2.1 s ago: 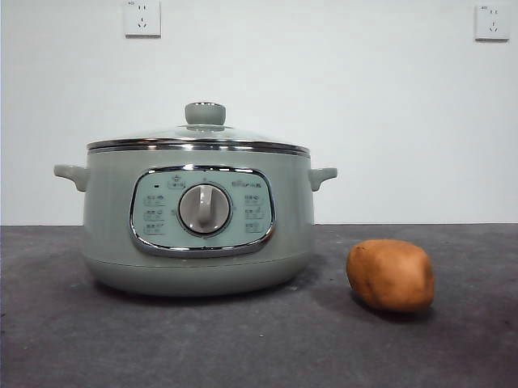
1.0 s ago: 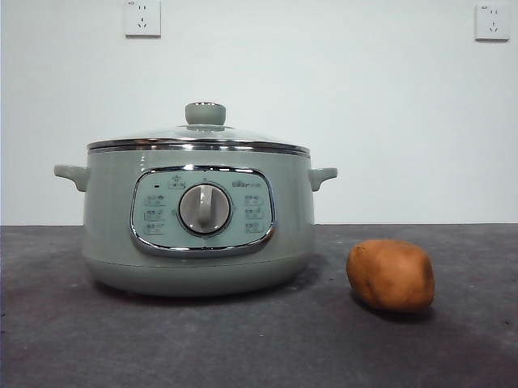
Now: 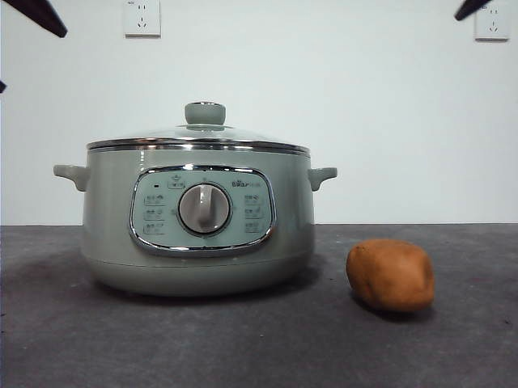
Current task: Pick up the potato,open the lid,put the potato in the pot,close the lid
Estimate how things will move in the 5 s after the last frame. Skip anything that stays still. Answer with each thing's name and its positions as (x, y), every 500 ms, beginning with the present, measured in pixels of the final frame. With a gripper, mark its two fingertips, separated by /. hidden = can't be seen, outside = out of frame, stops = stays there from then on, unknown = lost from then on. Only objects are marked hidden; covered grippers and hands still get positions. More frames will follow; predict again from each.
orange-brown potato: (390, 275) (390, 275) (390, 275) (404, 276) (451, 179) (502, 105) (511, 87) (481, 74) (387, 70) (271, 95) hidden
glass pot lid with knob: (200, 135) (200, 135) (200, 135) (200, 135) (200, 135) (200, 135) (200, 135) (166, 103) (89, 67) (9, 79) (0, 84)
left gripper: (4, 88)/(64, 34) (14, 104)/(74, 41) (6, 114)/(67, 51) (20, 112)/(79, 49) (100, 91)/(159, 54) (163, 120)/(223, 106) (185, 124)/(227, 122) (153, 85)/(193, 85) (75, 43)/(117, 45) (0, 54)/(34, 60) (0, 60)/(19, 64)
right gripper: (457, 18)/(516, 87) (392, 86)/(466, 155) (348, 231)/(440, 251) (371, 285)/(447, 281) (417, 188)/(500, 180) (487, 115)/(515, 111) (500, 98)/(516, 95) (458, 83)/(505, 80) (352, 75)/(425, 75) (218, 136)/(275, 141) (169, 196)/(234, 204)

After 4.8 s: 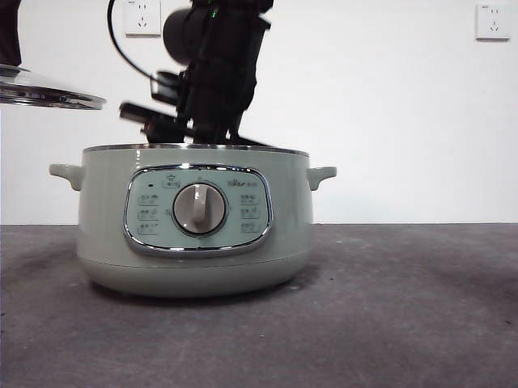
glass pot lid with knob: (0, 84) (0, 84) (53, 79) (143, 102) (188, 127) (199, 133) stops
left gripper: (0, 60)/(17, 65) (0, 59)/(22, 64) (40, 55)/(80, 59) (129, 80)/(172, 79) (175, 110)/(217, 110) (186, 120)/(225, 119) (186, 122)/(223, 122) (181, 119)/(222, 119) (135, 77)/(195, 74) (24, 0)/(85, 1) outside
right gripper: (174, 204)/(231, 209) (161, 184)/(241, 195) outside outside outside outside outside outside outside outside outside

